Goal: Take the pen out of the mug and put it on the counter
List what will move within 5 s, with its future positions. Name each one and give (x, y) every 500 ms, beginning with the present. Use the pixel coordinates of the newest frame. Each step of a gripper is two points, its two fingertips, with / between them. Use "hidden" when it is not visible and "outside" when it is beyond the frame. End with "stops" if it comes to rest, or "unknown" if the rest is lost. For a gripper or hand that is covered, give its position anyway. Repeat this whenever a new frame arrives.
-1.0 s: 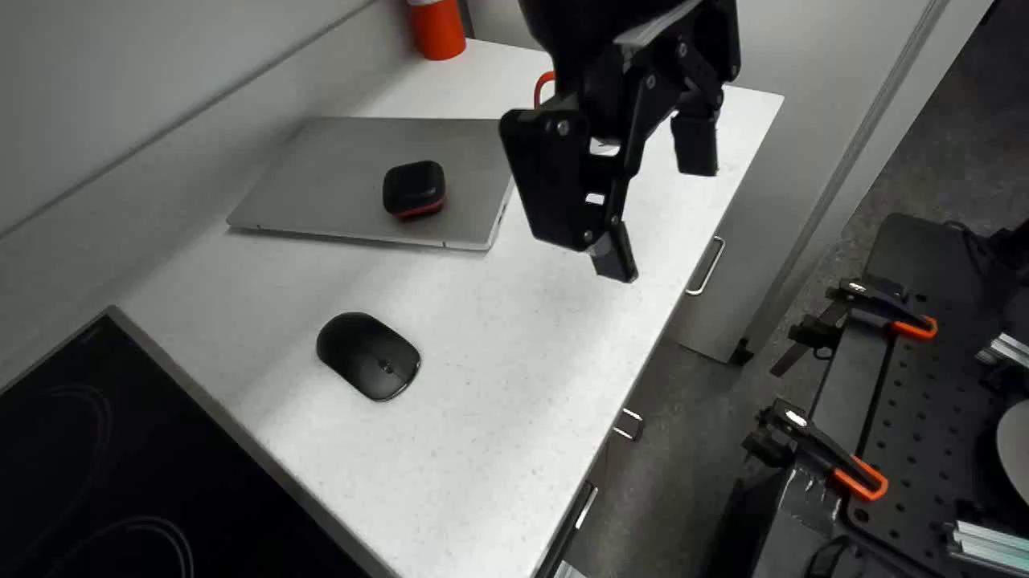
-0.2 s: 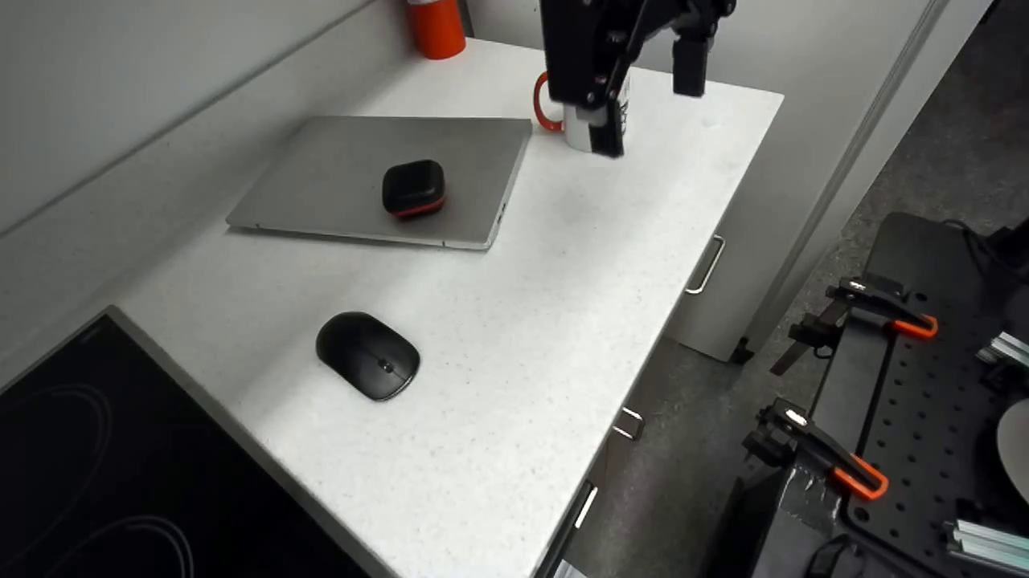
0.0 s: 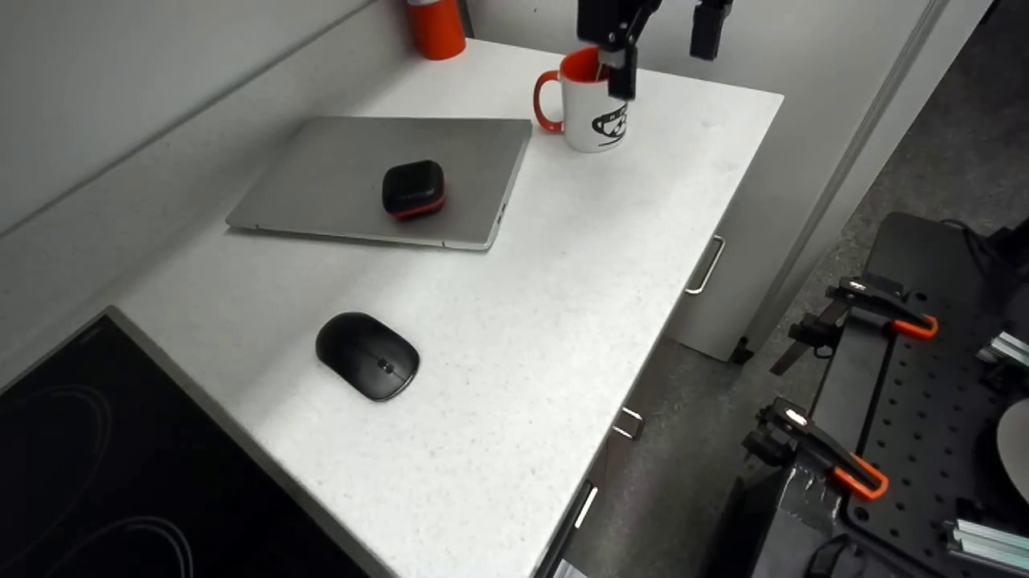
black robot gripper: (622, 96)/(703, 56) (639, 68)/(720, 39) (634, 53)/(714, 31) (625, 40)/(703, 26) (609, 49)/(684, 35) (593, 48)/(666, 42) (586, 31)/(659, 38) (583, 26)/(644, 40) (590, 31)/(628, 41) (603, 36)/(614, 39) (606, 17)/(617, 20)

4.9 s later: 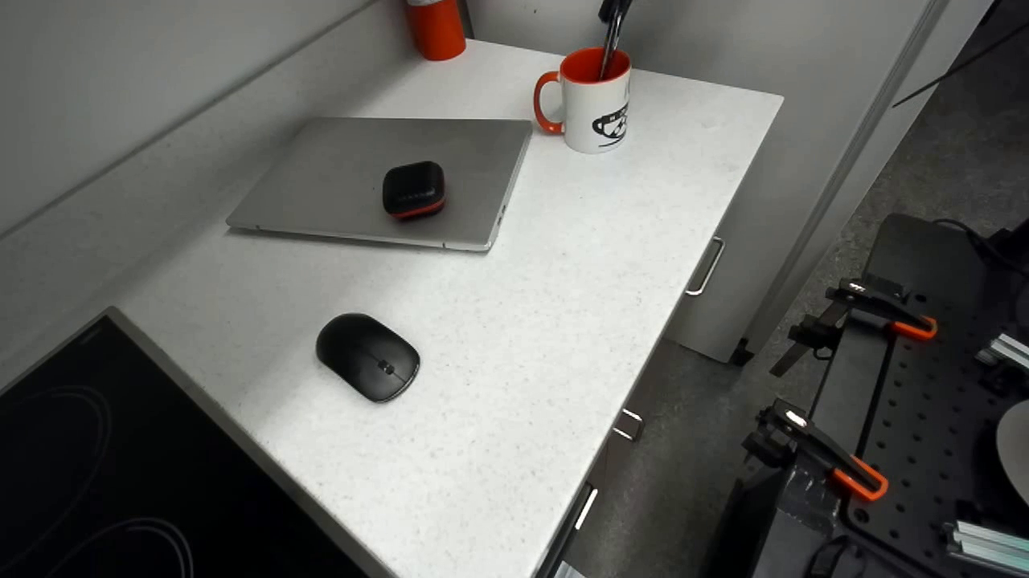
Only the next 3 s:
black pen: (606, 61) (612, 10) (669, 52) (643, 131) (600, 178) (573, 201) (567, 205)
black robot gripper: (605, 19)/(616, 22) (615, 1)/(626, 1) (665, 9)/(678, 8) (621, 78)/(637, 72) (569, 139)/(584, 133) (533, 156)/(562, 144) (503, 153)/(559, 131)

